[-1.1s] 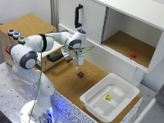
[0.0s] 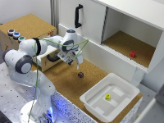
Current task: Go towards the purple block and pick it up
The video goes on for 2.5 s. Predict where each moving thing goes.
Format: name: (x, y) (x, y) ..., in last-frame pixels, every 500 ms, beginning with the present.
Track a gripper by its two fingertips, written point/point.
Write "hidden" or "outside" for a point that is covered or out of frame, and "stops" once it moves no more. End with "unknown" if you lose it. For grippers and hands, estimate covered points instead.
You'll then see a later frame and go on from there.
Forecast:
gripper: (78, 65)/(73, 60) (79, 67)/(73, 63) (80, 68)/(73, 65) (84, 73)/(77, 69) (85, 74)/(78, 70) (84, 74)/(79, 71)

